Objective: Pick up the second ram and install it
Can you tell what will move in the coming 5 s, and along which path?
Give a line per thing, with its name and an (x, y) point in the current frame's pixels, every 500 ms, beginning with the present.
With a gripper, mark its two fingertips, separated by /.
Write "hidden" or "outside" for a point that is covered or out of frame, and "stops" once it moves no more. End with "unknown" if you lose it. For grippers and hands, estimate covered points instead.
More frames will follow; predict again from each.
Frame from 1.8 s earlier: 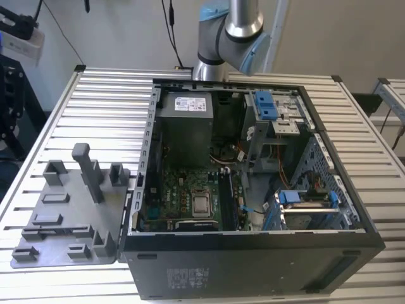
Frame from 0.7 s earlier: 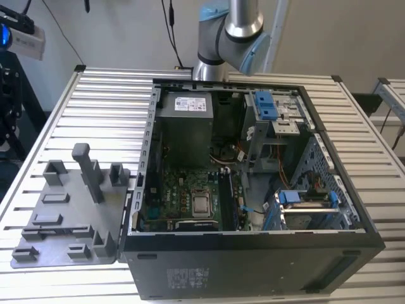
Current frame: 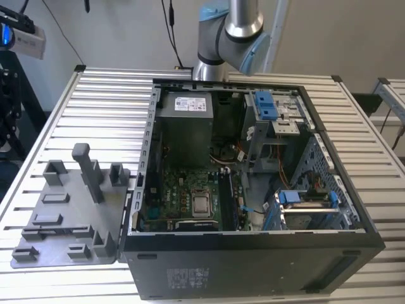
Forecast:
black two-finger gripper: (24, 156)/(22, 158) (24, 156)/(22, 158) (25, 155)/(21, 160) (26, 151)/(18, 163) (27, 148)/(16, 167) (27, 148)/(15, 167) (27, 148)/(15, 167) (28, 149)/(16, 168) (30, 152)/(18, 172) (32, 155)/(20, 175) (34, 158)/(22, 178)

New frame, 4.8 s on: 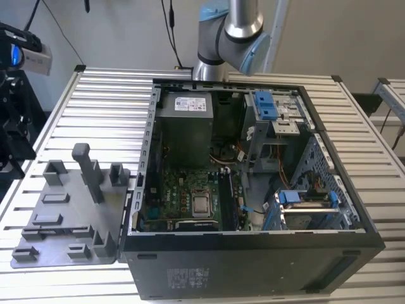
black two-finger gripper: (33, 157)/(22, 177) (35, 160)/(23, 180) (37, 163)/(26, 183) (39, 166)/(28, 186) (41, 169)/(31, 189) (43, 172)/(33, 193) (46, 176)/(35, 196) (47, 178)/(37, 197) (47, 179)/(38, 198) (48, 181)/(39, 200) (49, 184)/(40, 203)

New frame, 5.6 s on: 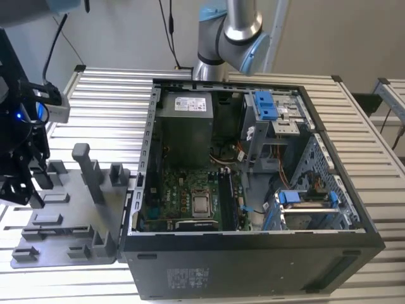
black two-finger gripper: (51, 187)/(41, 207) (52, 191)/(43, 210) (53, 194)/(44, 213) (54, 197)/(45, 217) (56, 201)/(47, 220) (57, 204)/(48, 223) (58, 207)/(50, 225) (59, 211)/(51, 229) (60, 214)/(52, 232) (61, 218)/(54, 236) (62, 220)/(55, 238)

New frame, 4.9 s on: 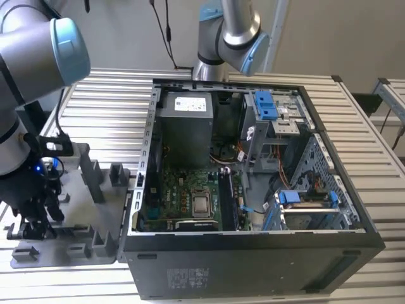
black two-finger gripper: (62, 220)/(54, 237) (62, 221)/(55, 238) (63, 221)/(55, 239) (62, 223)/(55, 239) (61, 228)/(57, 235) stops

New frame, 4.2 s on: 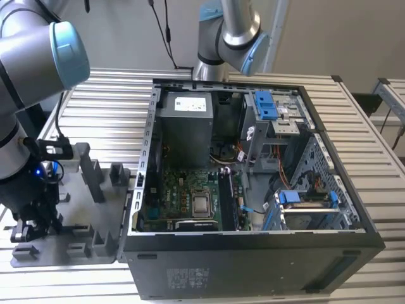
gray RAM stick: (56, 231) (56, 230) (55, 229) (55, 228) (54, 226) (54, 225) (53, 224) (53, 223) (51, 221) stops
black two-finger gripper: (60, 229)/(58, 233) (60, 228)/(58, 232) (59, 227)/(57, 231) (58, 226)/(56, 230) (58, 225)/(56, 229) (57, 223)/(55, 227) (56, 222)/(54, 226) (55, 221)/(53, 225) (54, 219)/(52, 223) stops

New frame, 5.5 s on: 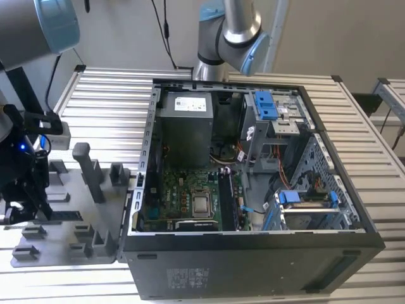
gray RAM stick: (48, 217) (47, 215) (46, 213) (44, 211) (42, 208) (40, 205) (38, 202) (35, 198) (31, 192) (27, 187) (21, 176)
black two-finger gripper: (51, 215)/(49, 219) (50, 213)/(48, 217) (49, 211)/(47, 215) (47, 209)/(46, 213) (45, 206)/(43, 210) (43, 203)/(41, 207) (41, 200)/(39, 204) (38, 196)/(36, 199) (34, 190)/(32, 194) (30, 185)/(28, 189) (23, 175)/(21, 178)

